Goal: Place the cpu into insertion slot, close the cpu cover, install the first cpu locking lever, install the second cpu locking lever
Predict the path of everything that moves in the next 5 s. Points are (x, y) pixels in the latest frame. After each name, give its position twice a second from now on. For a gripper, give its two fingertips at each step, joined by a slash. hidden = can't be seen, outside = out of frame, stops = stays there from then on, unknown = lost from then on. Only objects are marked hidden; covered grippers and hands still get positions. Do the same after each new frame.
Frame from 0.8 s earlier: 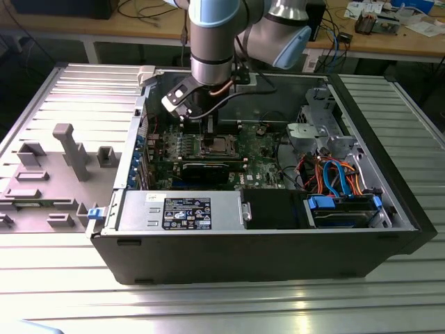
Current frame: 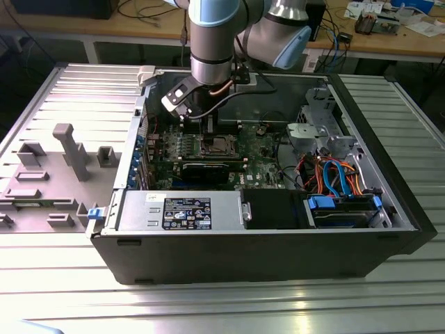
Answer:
gripper: (209, 143)/(209, 143) (216, 143)/(216, 143) (217, 143)/(217, 143) (218, 143)/(218, 143) (218, 142)/(218, 142) (218, 139)/(218, 139) (218, 136)/(218, 136) (218, 133)/(218, 133) (219, 130)/(219, 130) stops

